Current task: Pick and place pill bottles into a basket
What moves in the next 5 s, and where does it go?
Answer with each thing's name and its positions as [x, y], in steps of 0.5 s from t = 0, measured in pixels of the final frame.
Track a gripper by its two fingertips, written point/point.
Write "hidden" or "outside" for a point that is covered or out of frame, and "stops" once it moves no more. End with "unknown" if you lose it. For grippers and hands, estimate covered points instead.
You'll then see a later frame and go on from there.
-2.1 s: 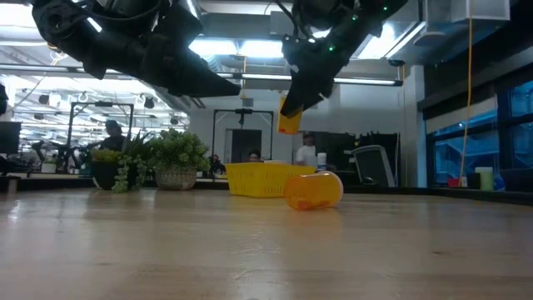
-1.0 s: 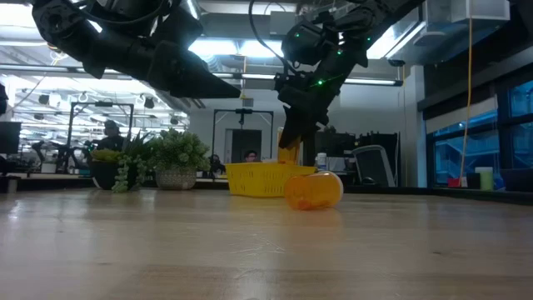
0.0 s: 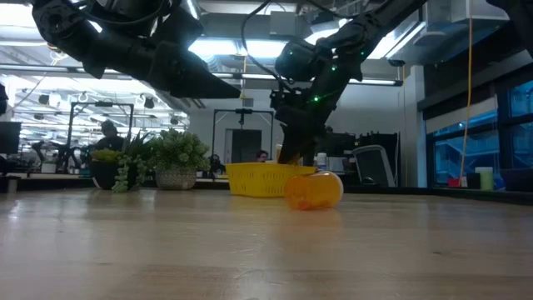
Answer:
orange pill bottle with white cap: [290, 163] [292, 169] [294, 174] [296, 175] [295, 175] [297, 174] [297, 169] [297, 170] [296, 173] stops
robot's right gripper: [279, 165]/[285, 165] [281, 171]/[287, 171] [280, 173]/[286, 173] [283, 176]/[290, 175] [282, 175]/[288, 174] [282, 168]/[289, 167] [284, 166]/[291, 166] [285, 169]/[292, 168] stops

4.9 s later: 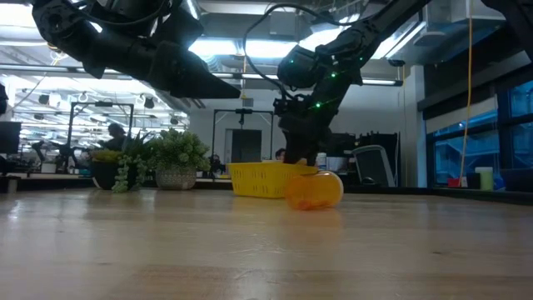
robot's left gripper: [240, 95]/[240, 95] [240, 95]/[240, 95] [240, 95]/[240, 95] [240, 96]/[240, 96] [240, 93]/[240, 93] [223, 108]/[223, 108] [129, 101]/[129, 101] outside outside outside outside
robot's right gripper: [283, 171]/[293, 169] [280, 167]/[289, 167] [272, 144]/[280, 145] [274, 82]/[284, 87] [302, 76]/[311, 85] [322, 105]/[328, 110] [321, 98]/[322, 99] [321, 86]/[321, 87] [321, 77]/[321, 78] stops

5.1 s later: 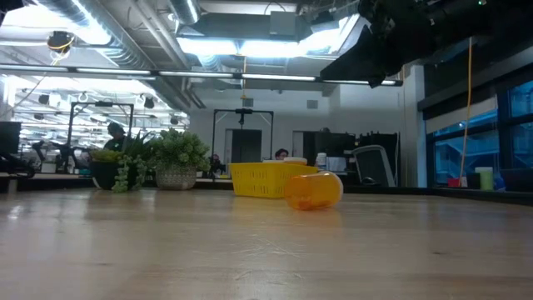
orange pill bottle with white cap: hidden hidden hidden hidden hidden hidden hidden hidden hidden [62, 17] [107, 23]
robot's left gripper: outside outside outside outside outside outside outside outside outside [75, 17]/outside [130, 34]/[122, 21]
robot's right gripper: [320, 75]/[320, 76] [320, 75]/[320, 76] [326, 69]/[325, 70] [326, 68]/[326, 69] [326, 68]/[326, 69] [326, 68]/[326, 69] [326, 68]/[326, 69] [326, 69]/[326, 69] [326, 69]/[326, 69] [326, 69]/[326, 69] [325, 64]/[324, 65]

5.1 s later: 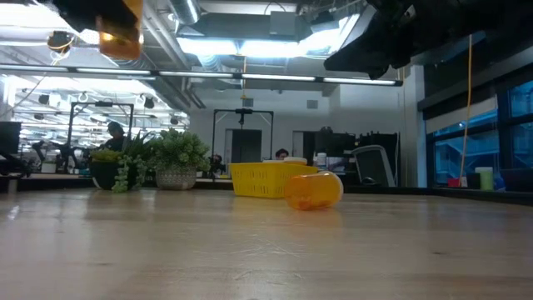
orange pill bottle with white cap: [121, 25] [147, 39] [178, 36] [218, 55] [249, 87] [260, 111] [263, 121] [265, 138] [265, 149] [265, 157] [263, 164]
robot's left gripper: [140, 37]/[135, 25] [162, 54]/[162, 47] [191, 48]/[192, 42] [228, 64]/[231, 60] [257, 97]/[262, 94] [266, 117]/[271, 115] [269, 129]/[274, 128] [269, 139]/[274, 139] [272, 163]/[278, 163] [271, 163]/[276, 164] [267, 166]/[274, 167]

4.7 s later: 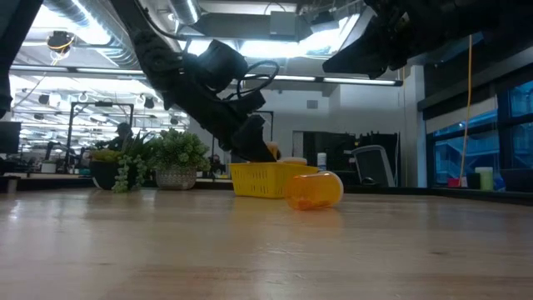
orange pill bottle with white cap: [265, 161] [262, 166] [260, 170] [259, 173] stops
robot's left gripper: [270, 164]/[276, 165] [266, 167]/[272, 168] [265, 167]/[273, 168] [265, 166]/[273, 169] [265, 166]/[273, 169] [265, 161]/[273, 162] [264, 143]/[271, 144] [249, 116]/[252, 113] [228, 109]/[227, 105] [216, 93]/[213, 91] [212, 87]/[212, 86]
robot's right gripper: [323, 67]/[323, 68] [323, 67]/[323, 68] [323, 67]/[323, 68] [323, 67]/[323, 68] [323, 67]/[323, 68] [323, 68]/[323, 69] [324, 68]/[323, 69] [324, 69]/[324, 70] [326, 73]/[325, 74] [326, 75]/[326, 76] [332, 88]/[332, 88]

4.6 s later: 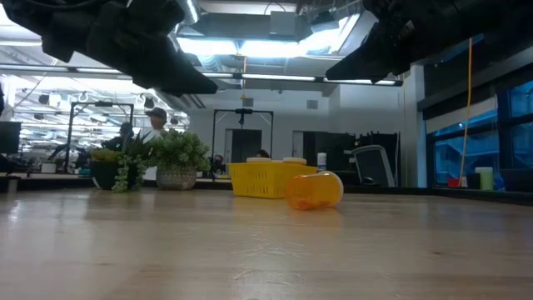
orange pill bottle with white cap: [314, 191] [314, 191] [314, 191] [314, 191] [314, 191] [314, 191] [314, 191] [314, 191] [314, 191] [316, 190] [315, 177]
robot's right gripper: [326, 75]/[326, 76] [334, 91]/[333, 91] [350, 105]/[344, 108] [352, 102]/[341, 109] [347, 137]/[335, 139] [331, 140]/[313, 135] [330, 171]/[308, 165] [338, 197]/[314, 187] [334, 205]/[311, 194] [329, 203]/[315, 196] [339, 198]/[326, 192]

